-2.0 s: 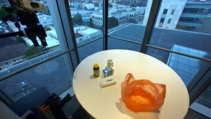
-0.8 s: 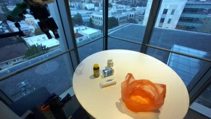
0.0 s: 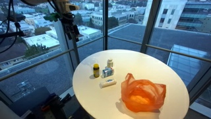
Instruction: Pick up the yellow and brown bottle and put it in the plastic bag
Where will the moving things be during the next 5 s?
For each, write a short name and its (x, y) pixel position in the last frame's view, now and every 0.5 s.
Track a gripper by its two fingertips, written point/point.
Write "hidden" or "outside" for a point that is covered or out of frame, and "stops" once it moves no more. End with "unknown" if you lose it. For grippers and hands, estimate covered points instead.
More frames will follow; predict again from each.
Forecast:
brown bottle with yellow cap: (96, 71) (96, 71) (96, 71) (96, 71) (96, 71) (96, 71) (96, 71) (97, 71) (98, 69) (103, 57) (114, 56)
gripper: (78, 42)/(71, 40) (79, 42)/(73, 40) (86, 45)/(80, 42) (94, 52)/(88, 48) (97, 62)/(92, 57) (99, 67)/(94, 63) (100, 68)/(95, 65) (99, 69)/(96, 66) (100, 67)/(98, 65) (104, 55)/(101, 53) (114, 47)/(112, 45)

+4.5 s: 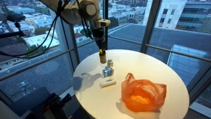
brown bottle with yellow cap: (103, 56) (114, 56) (126, 56) (137, 58) (141, 69) (136, 81) (131, 86) (131, 86) (132, 89) (132, 91) (129, 95)
gripper: (104, 54)/(102, 52) (115, 47)/(112, 45) (128, 47)/(125, 44) (139, 53)/(137, 50) (145, 66)/(142, 61) (139, 79)/(136, 74) (134, 84)/(132, 79) (133, 84)/(132, 79) (134, 83)/(132, 78) (135, 90)/(134, 85) (132, 94)/(130, 89)

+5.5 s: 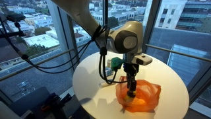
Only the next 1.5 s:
gripper: (131, 95)/(129, 89) (133, 93)/(130, 84) (129, 84)/(126, 76) (118, 76)/(112, 70)

